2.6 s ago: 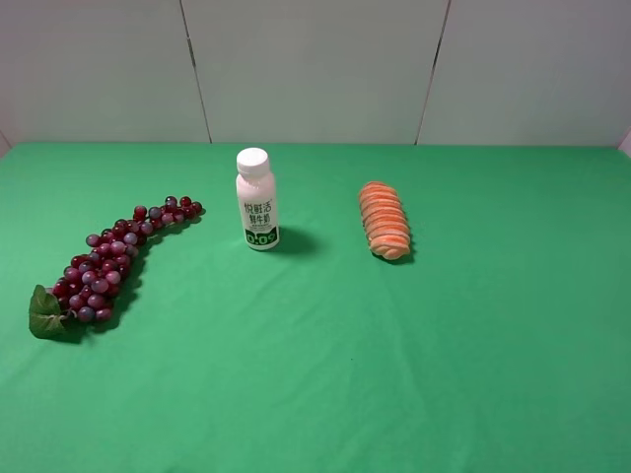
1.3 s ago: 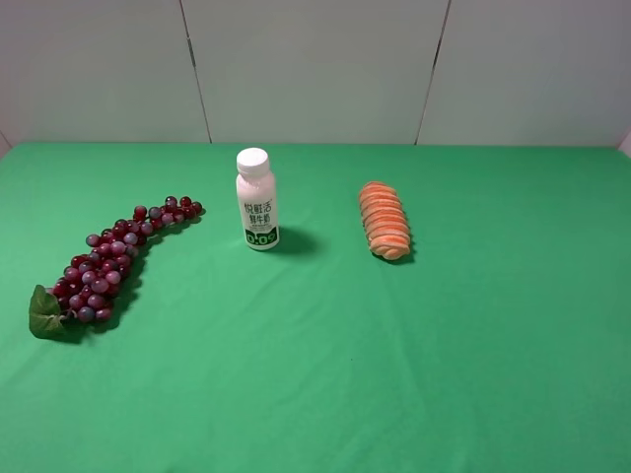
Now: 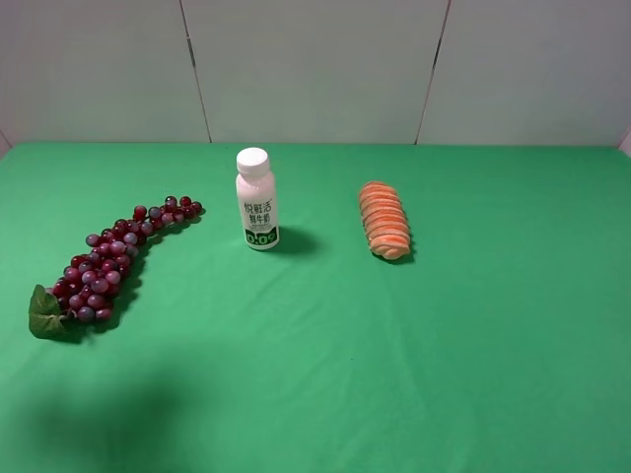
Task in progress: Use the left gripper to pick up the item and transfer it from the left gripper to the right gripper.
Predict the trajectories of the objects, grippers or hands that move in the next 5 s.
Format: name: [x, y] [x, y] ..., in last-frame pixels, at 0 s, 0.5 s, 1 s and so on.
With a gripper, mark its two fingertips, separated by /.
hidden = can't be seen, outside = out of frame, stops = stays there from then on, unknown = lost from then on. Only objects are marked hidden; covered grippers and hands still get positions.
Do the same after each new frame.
bunch of red grapes: [108, 264] [108, 264] [108, 264] [109, 265] [112, 264] [109, 256] [96, 242] [69, 220] [31, 163] [33, 107] [69, 86]
left gripper: outside [13, 275]/[100, 276] [36, 284]/[120, 290] [52, 303]/[127, 310] [66, 307]/[120, 315] [69, 298]/[109, 306] [56, 271]/[97, 282] [25, 235]/[65, 251] outside [0, 75]/[7, 102] [24, 61]/[40, 89]

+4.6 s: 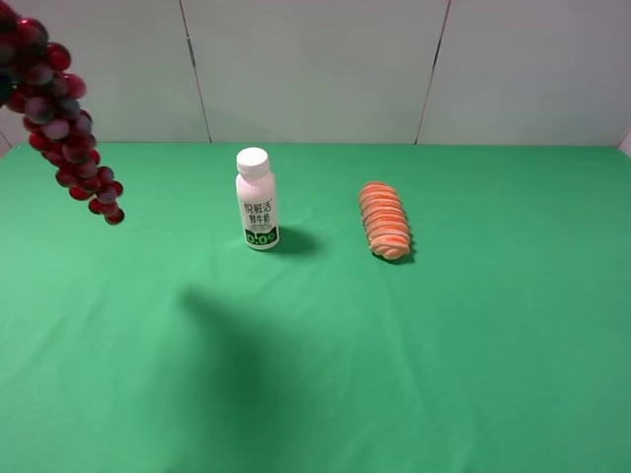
bunch of red grapes: [36, 97] [77, 83] [191, 81] [276, 78] [361, 75] [376, 79] stops
left gripper: [0, 75]/[7, 102] [30, 58]/[49, 86] [168, 57]/[177, 88] [264, 47]/[270, 76] [361, 37]/[363, 64] [377, 36]/[380, 62] [380, 35]/[383, 61] [380, 35]/[383, 61] [380, 35]/[383, 61] [382, 30]/[391, 64] [385, 24]/[399, 66]
right gripper: outside outside [602, 205]/[608, 183] [544, 185]/[549, 165] [485, 166]/[489, 146] [413, 195]/[423, 180] [366, 197]/[381, 186] [351, 171]/[367, 164] [346, 147]/[363, 142] [352, 144]/[364, 139] [358, 140]/[365, 135]

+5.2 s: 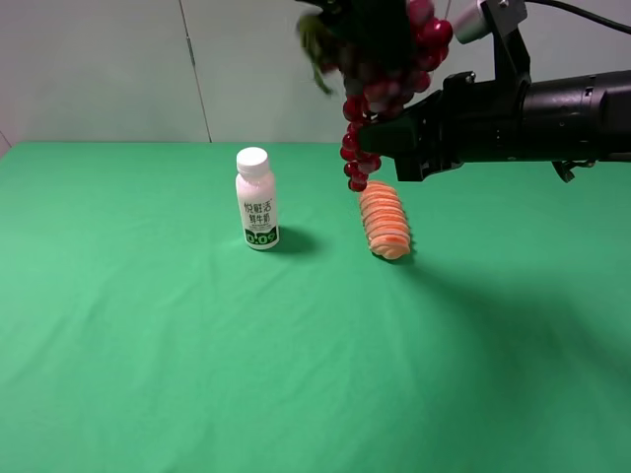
bunch of red grapes: [378, 75] [351, 147] [343, 163] [341, 155] [341, 147] [344, 144] [343, 144] [343, 144] [343, 145] [352, 157] [389, 145]
left gripper: [386, 22]/[402, 67] [381, 4]/[396, 52] [301, 0]/[306, 23] outside outside outside outside outside outside outside outside
right gripper: [360, 139]/[366, 134] [363, 141]/[367, 132] [365, 141]/[369, 132] [369, 129]/[373, 120] [374, 116]/[378, 108] [375, 112]/[379, 104] [375, 112]/[379, 104] [375, 112]/[379, 104] [374, 114]/[378, 106] [380, 127]/[384, 118] [412, 120]/[415, 111]

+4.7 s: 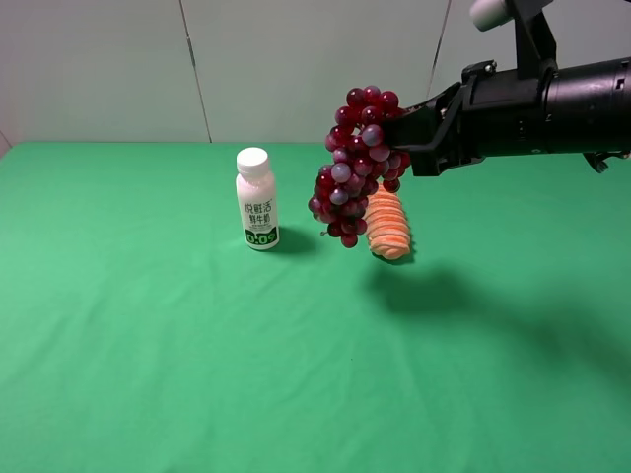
bunch of red grapes: [357, 163] [407, 135] [429, 173] [469, 242] [484, 282] [480, 299] [481, 304] [477, 295] [485, 288] stops
right gripper: [384, 133]/[387, 124] [428, 112]/[431, 103] [460, 148]/[462, 137] [499, 215]/[500, 203] [507, 259]/[509, 247] [491, 286]/[497, 276] [476, 308]/[488, 298] [471, 311]/[497, 304] [471, 306]/[501, 296] [486, 269]/[515, 255] [503, 226]/[532, 211]

